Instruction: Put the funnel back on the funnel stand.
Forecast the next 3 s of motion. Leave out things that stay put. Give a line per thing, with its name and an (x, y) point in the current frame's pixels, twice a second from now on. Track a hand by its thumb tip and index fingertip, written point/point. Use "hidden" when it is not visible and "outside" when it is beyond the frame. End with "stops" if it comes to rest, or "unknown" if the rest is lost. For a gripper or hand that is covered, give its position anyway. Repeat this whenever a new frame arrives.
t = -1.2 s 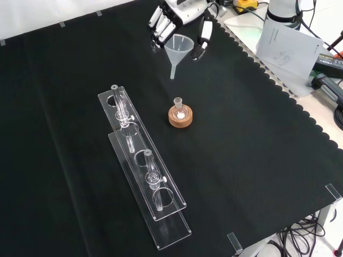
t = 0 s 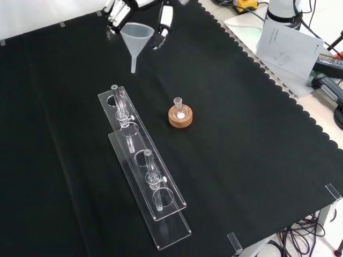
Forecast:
translucent plastic funnel: (136, 41) (126, 52) (119, 63) (116, 72) (115, 79) (117, 86) (113, 94)
five-fingered robot hand: (154, 47)/(115, 35) (145, 58)/(105, 49) (138, 69)/(98, 63) (135, 79)/(95, 74) (135, 87)/(95, 84) (136, 92)/(96, 90) (142, 90)/(92, 88)

